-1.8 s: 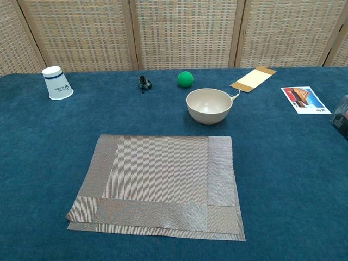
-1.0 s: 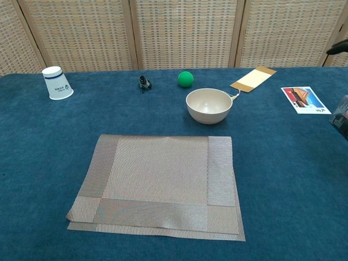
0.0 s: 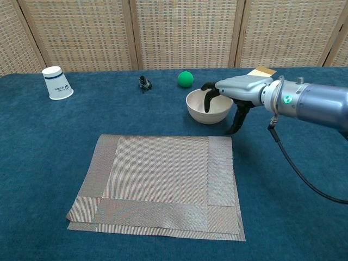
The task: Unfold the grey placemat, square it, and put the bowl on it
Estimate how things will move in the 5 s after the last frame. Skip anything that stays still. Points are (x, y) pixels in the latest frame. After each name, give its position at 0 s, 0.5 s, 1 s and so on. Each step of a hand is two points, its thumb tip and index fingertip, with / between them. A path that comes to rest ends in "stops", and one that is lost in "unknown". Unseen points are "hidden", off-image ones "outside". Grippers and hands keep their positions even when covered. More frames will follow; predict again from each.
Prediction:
beige bowl: (209, 106) (204, 100) (228, 93) (289, 98) (322, 119) (326, 132) stops
left robot hand: outside outside outside outside outside outside outside (30, 196)/(55, 166) (52, 215)/(69, 196) (60, 221)/(76, 203) (71, 219)/(84, 203)
right robot hand: (227, 133)/(207, 111) (219, 118)/(209, 104) (243, 107)/(240, 98) (309, 114)/(308, 105) (344, 137)/(340, 116) (347, 141)/(334, 98) (347, 109)/(339, 67) outside outside outside outside

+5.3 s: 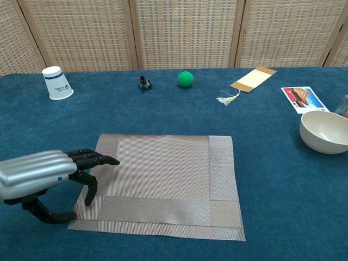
grey woven placemat: (163, 186) (163, 185) (164, 185) (163, 183) (160, 173) (163, 160) (166, 154) (167, 162) stops
left robot hand: (75, 215)/(87, 204) (79, 213)/(86, 208) (79, 212)/(81, 209) (85, 154)/(86, 150) (100, 88)/(101, 84) (115, 67)/(115, 64) (106, 64)/(96, 28) (69, 44)/(54, 1) outside outside outside
right robot hand: outside outside outside outside outside outside outside outside (320, 193)/(248, 135) (256, 235)/(184, 197) (231, 247)/(167, 216)

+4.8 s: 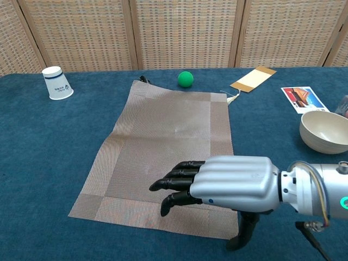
grey woven placemat: (167, 162) (167, 162) (167, 162) (167, 162) (166, 160) (166, 165) (173, 173) (206, 186) (232, 183) (233, 179) (233, 179)
right robot hand: (228, 246)/(163, 214) (236, 248)/(174, 219) (240, 246)/(183, 217) (238, 243)/(181, 211) (225, 227)/(180, 203) (227, 219)/(219, 214) (248, 225)/(236, 220) (311, 228)/(294, 226) (344, 183)/(327, 179) (347, 153)/(321, 145) (347, 125)/(282, 114)

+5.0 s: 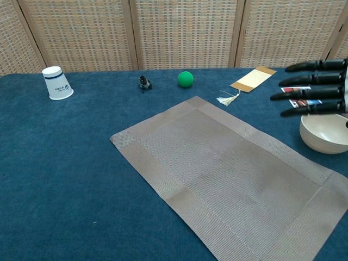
grey woven placemat: (233, 179) (233, 179) (233, 179) (233, 179) (234, 179) (234, 179) (235, 179) (235, 178) (234, 178) (227, 179) (209, 187)
left robot hand: outside (55, 132)/(79, 77) (96, 146)/(125, 108) (110, 149)/(137, 115) (117, 149)/(144, 117) (121, 139)/(144, 112) (125, 135)/(140, 119) (125, 133)/(133, 126) (124, 132)/(127, 129) (107, 142)/(111, 139) (75, 177)/(79, 175)

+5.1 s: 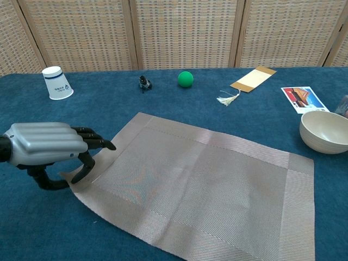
beige bowl: (327, 132) (327, 132) (327, 132) (327, 132) (327, 132) (327, 132) (327, 132) (327, 132) (327, 132) (327, 132) (300, 119)
grey woven placemat: (206, 189) (208, 194) (216, 200) (212, 202) (206, 203) stops
left robot hand: (69, 184)/(73, 182) (94, 208)/(98, 207) (88, 239)/(95, 237) (78, 260)/(90, 259) (63, 260)/(78, 260) (64, 237)/(146, 176) (55, 114)/(90, 49) (5, 32)/(22, 0) outside outside outside
right robot hand: outside outside outside outside outside outside outside outside (347, 159)/(325, 125) (334, 156)/(336, 141) (317, 139)/(324, 128)

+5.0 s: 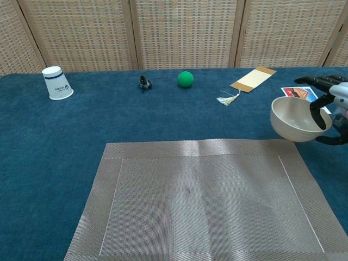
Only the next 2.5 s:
beige bowl: (300, 119) (266, 110) (207, 137) (181, 169) (184, 182) (185, 182)
right robot hand: (317, 139)/(324, 128) (285, 131)/(291, 120) (237, 154)/(238, 143) (213, 179)/(211, 169) (228, 180)/(201, 161) (243, 177)/(182, 142)

